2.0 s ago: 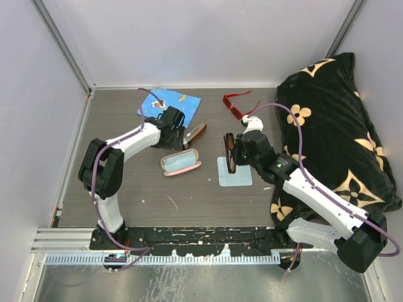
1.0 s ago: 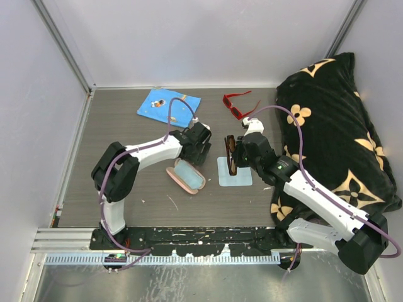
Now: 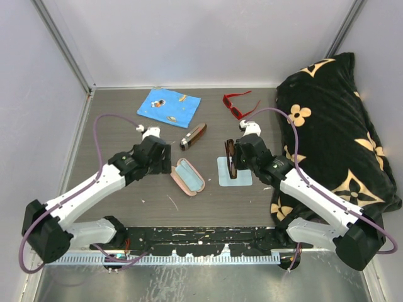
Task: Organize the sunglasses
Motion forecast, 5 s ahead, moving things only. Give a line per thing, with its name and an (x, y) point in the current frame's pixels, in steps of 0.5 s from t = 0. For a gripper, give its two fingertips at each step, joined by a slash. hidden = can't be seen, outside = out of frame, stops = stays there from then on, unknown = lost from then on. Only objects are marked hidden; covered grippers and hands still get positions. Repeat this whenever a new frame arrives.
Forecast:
brown sunglasses: (231, 159) (228, 160) (226, 162) (224, 163) hidden hidden hidden hidden hidden hidden (214, 204)
robot's left gripper: (149, 166)/(169, 166) (150, 181)/(168, 180) (153, 182)/(171, 181) (157, 173)/(175, 173) (156, 167)/(174, 166) (137, 158)/(157, 156) (132, 159)/(152, 156) (131, 159)/(151, 156) (131, 159)/(151, 156) (134, 159)/(154, 157) (137, 162)/(157, 160)
robot's right gripper: (233, 158)/(235, 158) (230, 160)/(231, 160) (225, 162)/(227, 162) (225, 163)/(227, 163) (231, 164)/(232, 163) (227, 182)/(228, 181) (217, 197)/(218, 195) (213, 207)/(213, 200) (210, 206)/(211, 195) (211, 188)/(221, 183) (221, 189)/(234, 190)

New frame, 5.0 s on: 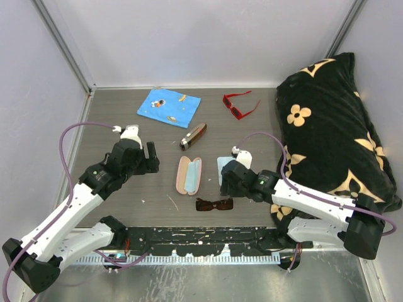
robot's left gripper: (138, 162)/(158, 161) (149, 166)/(167, 168) (155, 167)/(172, 171) (156, 167)/(173, 171) (156, 167)/(174, 171) (156, 165)/(174, 169) (178, 171)/(192, 178) (210, 185)/(220, 194) (214, 190)/(221, 197) (217, 197)/(220, 201) (217, 198)/(220, 202)
robot's right gripper: (222, 189)/(234, 190) (224, 190)/(240, 193) (216, 203)/(235, 207) (208, 209)/(227, 211) (212, 200)/(229, 206) (214, 185)/(229, 192) (227, 177)/(243, 185) (246, 164)/(261, 172) (295, 131)/(307, 142) (310, 126)/(323, 138) (306, 125)/(321, 137)

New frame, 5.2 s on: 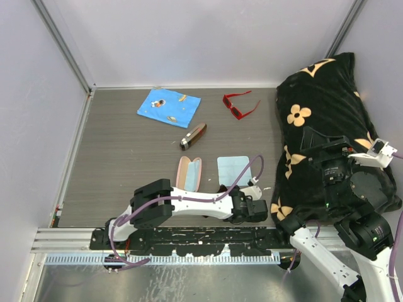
robot's left gripper: (218, 198)/(221, 202) (215, 197)/(218, 201) (215, 197)/(218, 200) (213, 196)/(216, 199) (212, 197)/(214, 200) (210, 196)/(211, 198) (212, 195)/(213, 196) (211, 192)/(212, 193) (213, 192)/(214, 192) (210, 186)/(213, 188) (208, 182)/(212, 184)
robot's right gripper: (305, 125)/(320, 137) (298, 124)/(313, 135) (296, 124)/(311, 135) (290, 123)/(306, 133) (287, 123)/(304, 133) (285, 123)/(302, 133) (284, 123)/(301, 133) (284, 124)/(302, 134) (283, 125)/(301, 135) (280, 127)/(298, 137) (266, 133)/(287, 142)

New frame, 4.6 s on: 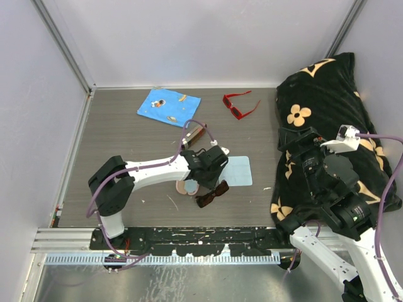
brown sunglasses: (212, 194) (212, 194) (212, 194) (213, 195) (214, 196) (215, 196) (215, 197) (215, 198) (217, 200) stops
robot's left gripper: (210, 186)/(213, 187) (208, 182)/(211, 184) (207, 186)/(212, 190) (208, 189)/(214, 194) (209, 190)/(214, 194) (211, 191)/(216, 194) (211, 192)/(215, 195) (214, 198)/(218, 200) (213, 190)/(218, 193) (190, 177)/(197, 180) (187, 180)/(193, 182)
robot's right gripper: (280, 127)/(298, 137) (264, 135)/(285, 143) (260, 138)/(280, 146) (259, 139)/(280, 146) (258, 139)/(279, 146) (258, 139)/(279, 146) (257, 141)/(278, 147) (255, 142)/(276, 148) (249, 144)/(271, 150) (232, 161)/(251, 164) (220, 183)/(240, 180)

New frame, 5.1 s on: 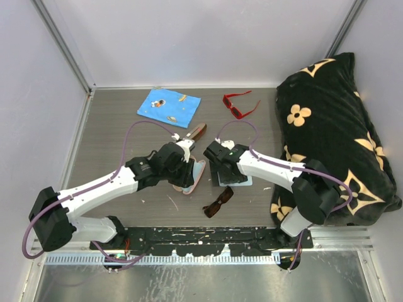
brown sunglasses: (219, 202) (219, 202) (219, 205) (222, 206) (223, 205) (223, 204) (225, 203) (225, 203) (225, 203) (226, 203) (227, 199)
robot's right gripper: (220, 184)/(239, 181) (221, 190)/(237, 187) (223, 192)/(233, 191) (222, 191)/(227, 190) (219, 189)/(223, 189) (221, 184)/(224, 185) (223, 183)/(232, 185) (225, 178)/(237, 180) (223, 197)/(233, 196) (223, 199)/(229, 198) (224, 197)/(228, 197)

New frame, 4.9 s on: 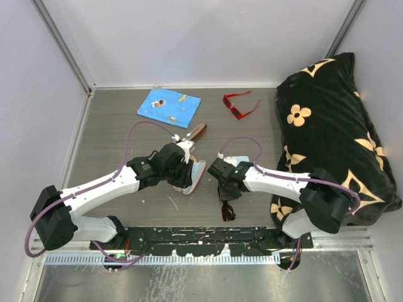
brown sunglasses: (226, 203) (231, 185) (235, 170) (234, 169) (235, 169) (235, 169) (237, 168) stops
robot's left gripper: (185, 180)/(191, 182) (184, 178)/(190, 181) (180, 177)/(186, 179) (178, 176)/(184, 178) (178, 176)/(184, 178) (179, 176)/(185, 178) (178, 176)/(185, 178) (177, 173)/(186, 177) (207, 152)/(217, 160) (237, 152)/(244, 164) (238, 156)/(244, 170)
robot's right gripper: (224, 199)/(228, 199) (228, 179)/(232, 179) (231, 163)/(235, 162) (229, 164)/(239, 161) (231, 174)/(234, 175) (231, 178)/(234, 178) (238, 177)/(241, 177) (244, 167)/(247, 167) (251, 142)/(263, 146) (283, 126)/(298, 130) (285, 129)/(301, 133)

